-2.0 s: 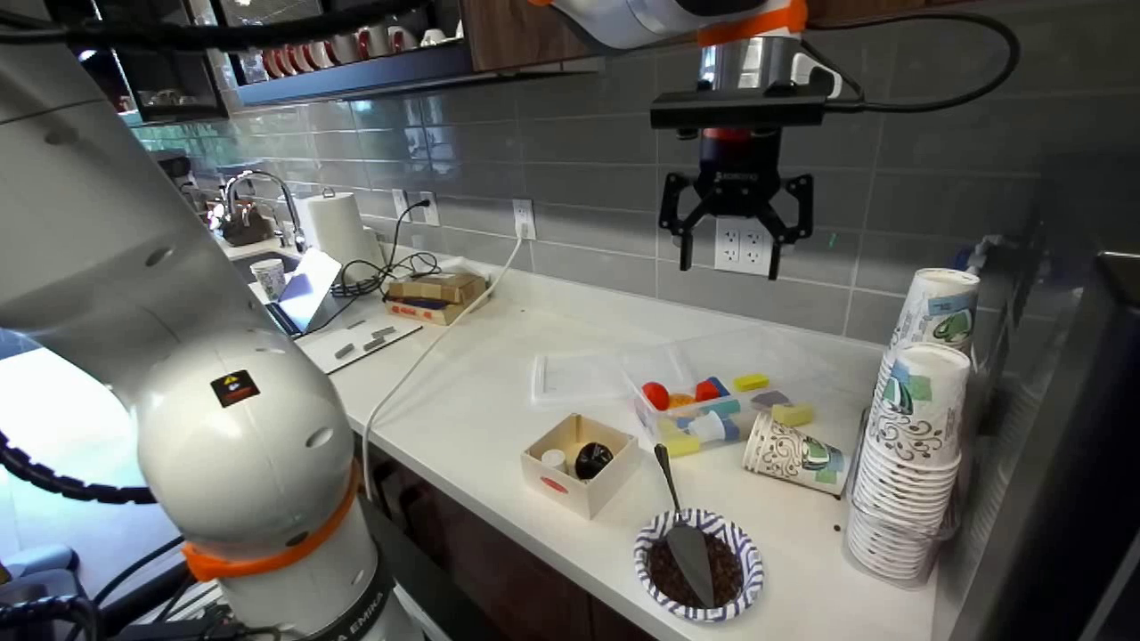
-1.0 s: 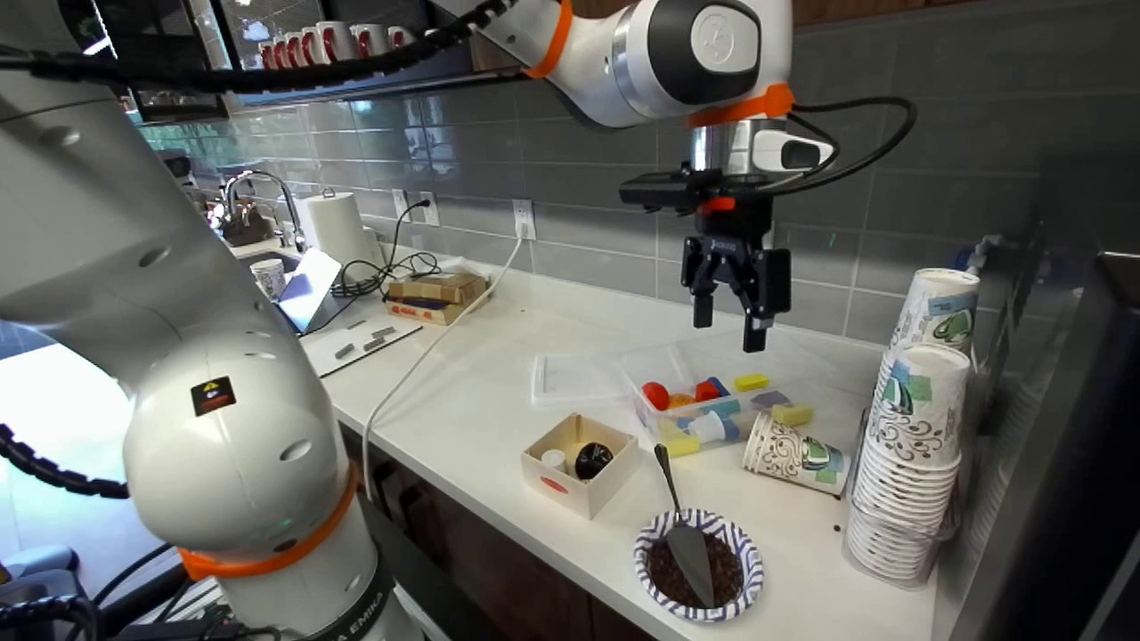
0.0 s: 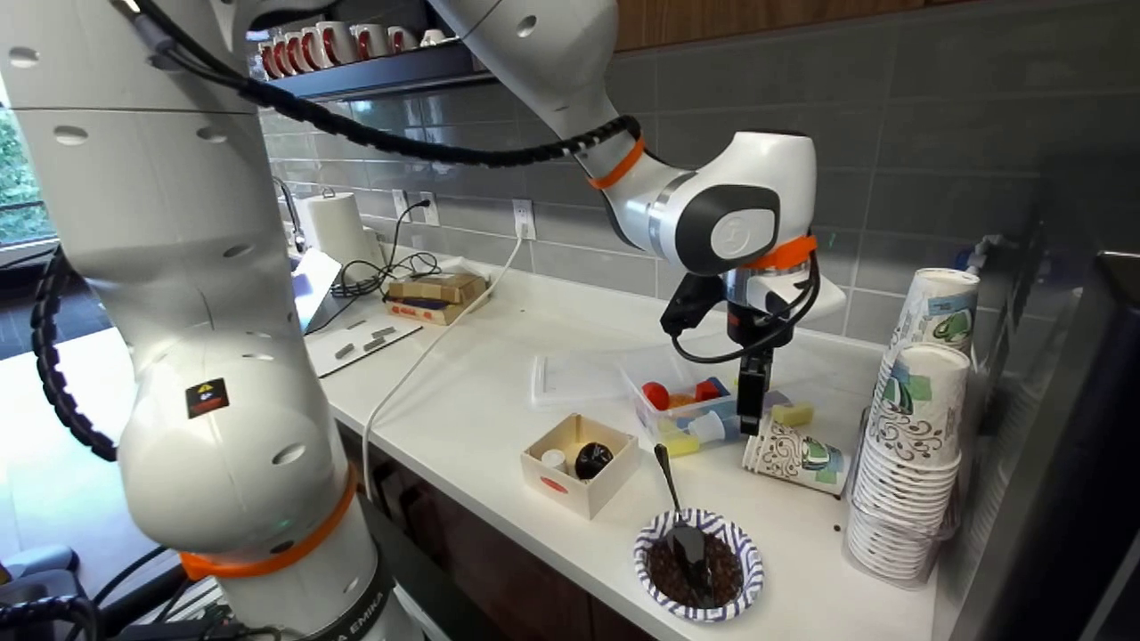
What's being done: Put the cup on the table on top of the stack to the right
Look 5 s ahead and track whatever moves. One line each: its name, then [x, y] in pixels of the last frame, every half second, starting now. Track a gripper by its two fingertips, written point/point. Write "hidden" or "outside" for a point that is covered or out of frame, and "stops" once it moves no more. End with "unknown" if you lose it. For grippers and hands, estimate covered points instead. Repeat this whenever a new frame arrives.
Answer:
gripper: [750, 432]/[755, 393] [780, 448]/[804, 408] [778, 460]/[816, 426] [769, 457]/[805, 427] [766, 462]/[796, 433] [778, 462]/[804, 431] [775, 480]/[800, 450] [775, 489]/[797, 460] [778, 492]/[795, 468] [776, 492]/[792, 469] [782, 472]/[795, 451]

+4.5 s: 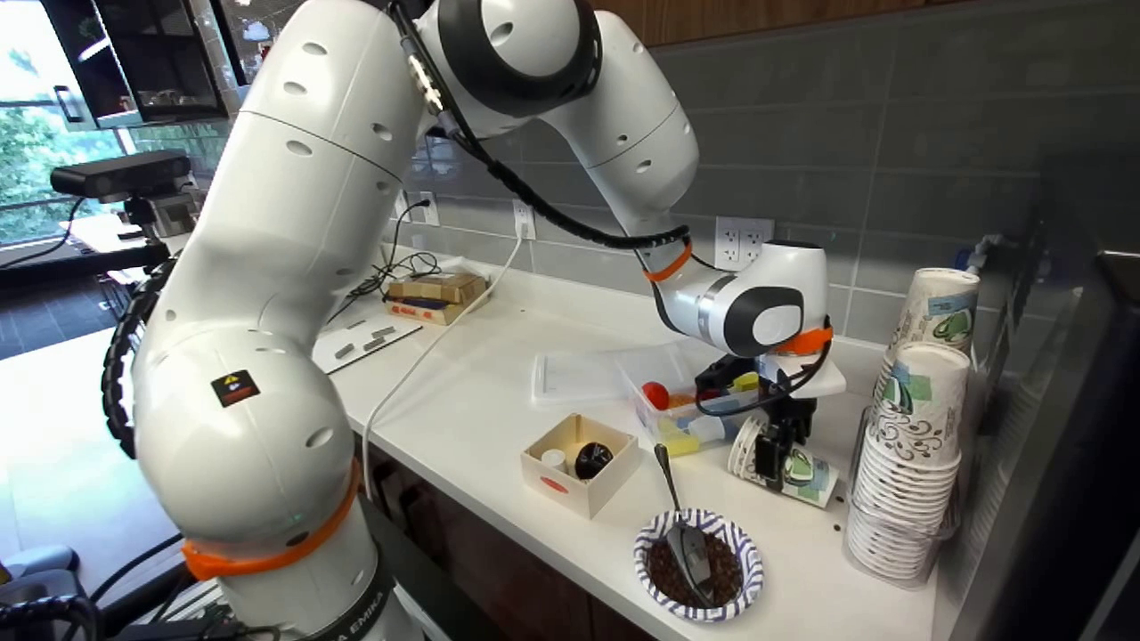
patterned paper cup: [780, 463] [788, 439] [789, 405] [776, 349] [802, 293] [855, 256] [913, 256] [941, 277] [948, 291] [956, 294] [964, 297]
gripper: [776, 491]/[791, 469] [783, 470]/[796, 449] [787, 437]/[798, 418] [779, 384]/[788, 367] [800, 308]/[809, 294] [874, 282]/[885, 264] [944, 265]/[952, 240] [968, 305]/[967, 277] [980, 298]/[974, 270] [1000, 282]/[989, 257] [1004, 306]/[993, 282]

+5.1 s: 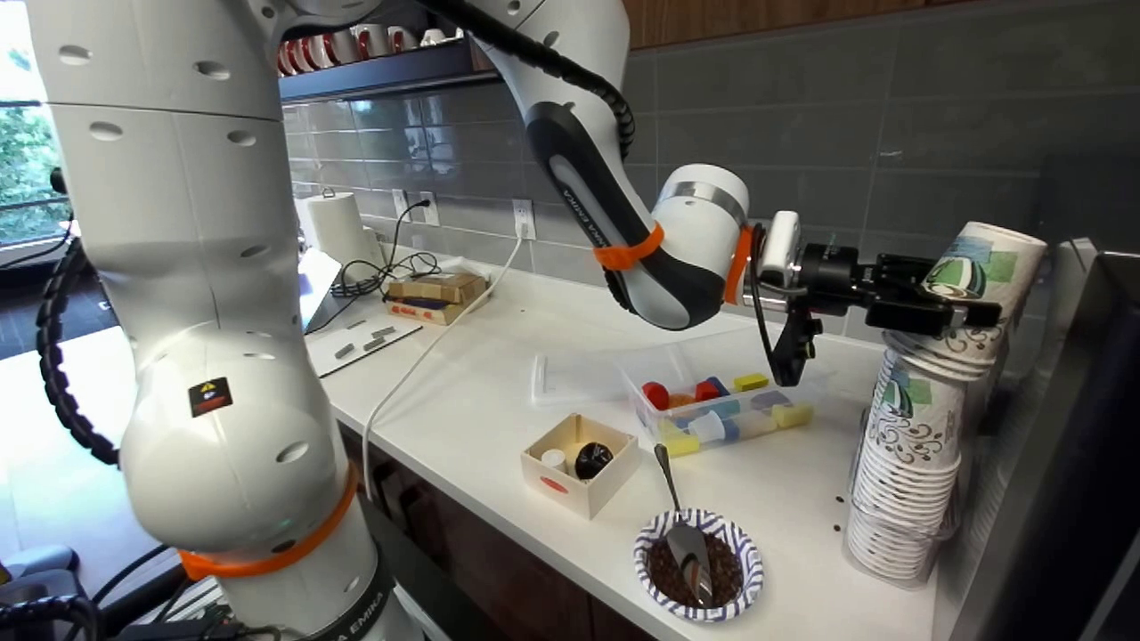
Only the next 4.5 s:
patterned paper cup: [965, 297] [945, 343] [924, 388] stops
gripper: [1003, 310]/[992, 285] [991, 327]/[981, 302] [980, 332]/[967, 297] [987, 324]/[974, 289] [1000, 324]/[989, 287] [996, 310]/[1006, 265] [942, 305]/[964, 273] [884, 326]/[899, 310] [834, 334]/[830, 326] [803, 355]/[775, 347]

